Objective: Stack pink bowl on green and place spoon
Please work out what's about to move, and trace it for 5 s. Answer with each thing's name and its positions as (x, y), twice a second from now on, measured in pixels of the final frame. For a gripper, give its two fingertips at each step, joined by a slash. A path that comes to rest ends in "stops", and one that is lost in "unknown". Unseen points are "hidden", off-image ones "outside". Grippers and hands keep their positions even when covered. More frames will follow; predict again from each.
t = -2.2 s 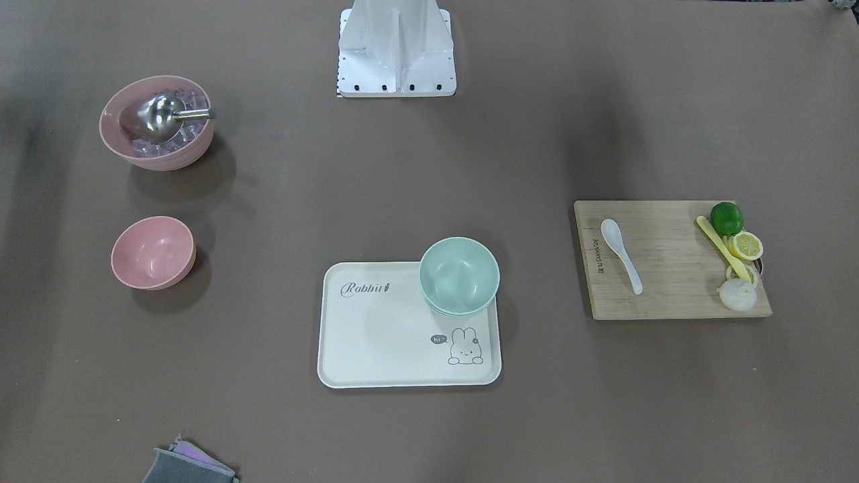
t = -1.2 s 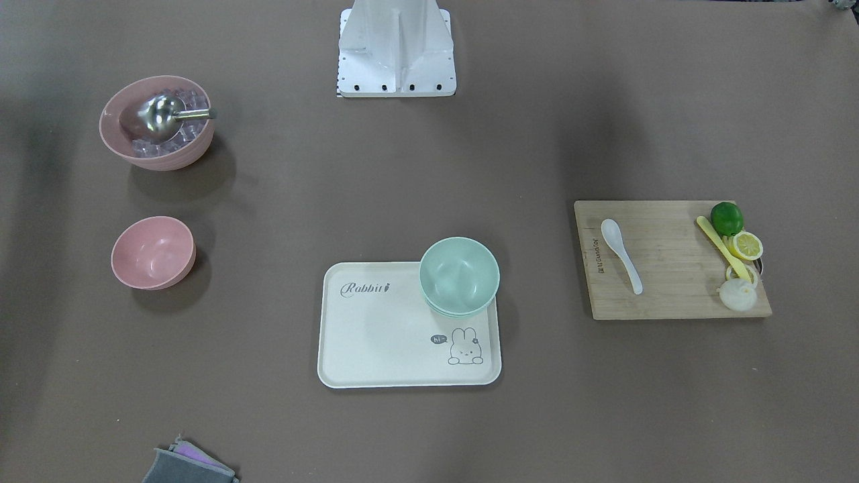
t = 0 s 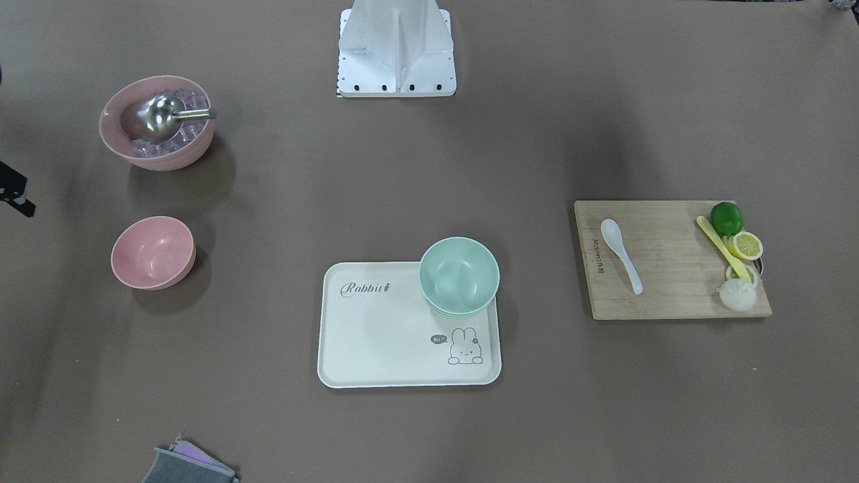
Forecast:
small pink bowl: (153, 252) (153, 252) (153, 252) (184, 256) (243, 263) (303, 269) (363, 271) (424, 272) (467, 273) (463, 275) (459, 277)
robot's right gripper: (32, 214)/outside (119, 239)/(69, 245) (131, 253)/(95, 255) (129, 257)/(127, 257) (169, 269)/(167, 269) (249, 277)/(247, 277) (368, 265)/(366, 265) (430, 267)/(427, 267) (429, 263)/(427, 262) (426, 263)/(423, 262) (423, 268)/(421, 268)

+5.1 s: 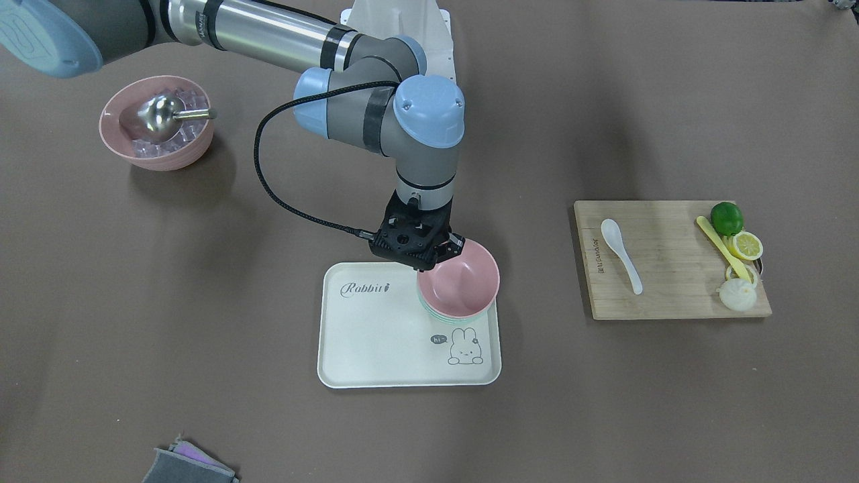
white soup spoon: (620, 252) (620, 252) (620, 252) (620, 252) (620, 252) (620, 252) (620, 252) (622, 252) (623, 252) (588, 257) (553, 262)
robot's left gripper: outside outside outside outside/(830, 211) (753, 249)/(709, 248) (651, 261)/(610, 265) (636, 268)/(608, 270) (632, 269)/(615, 271) (630, 269)/(618, 271) (620, 267)/(613, 267) (576, 276)/(569, 277)
robot's right gripper: (422, 270)/(420, 269) (424, 271)/(420, 270) (432, 282)/(395, 273) (333, 293)/(279, 289) (167, 313)/(101, 321) outside outside outside outside outside outside

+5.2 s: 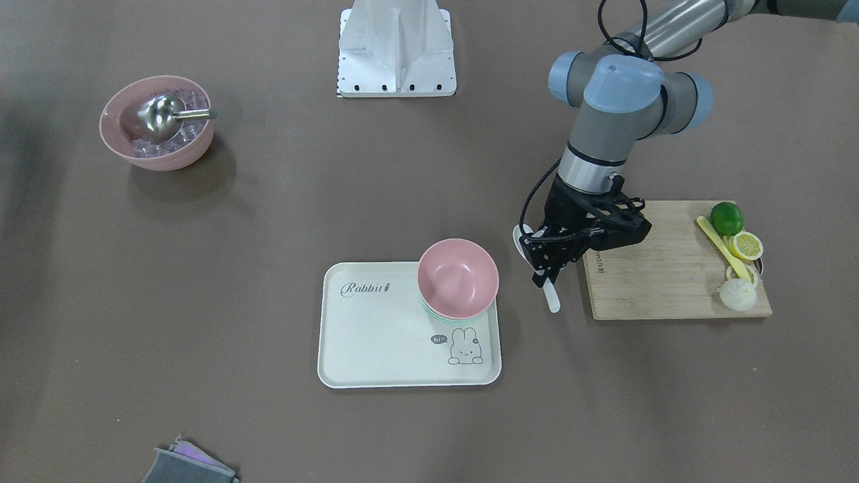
white soup spoon: (536, 264) (483, 285) (464, 279) (457, 278) (459, 285) (461, 291) stops
robot's left gripper: (546, 284)/(538, 285) (493, 307)/(485, 310) (470, 298)/(462, 300) (470, 292)/(454, 296) (485, 280)/(440, 288) (552, 262)/(496, 265) (711, 269)/(647, 260) outside/(810, 218) outside outside outside

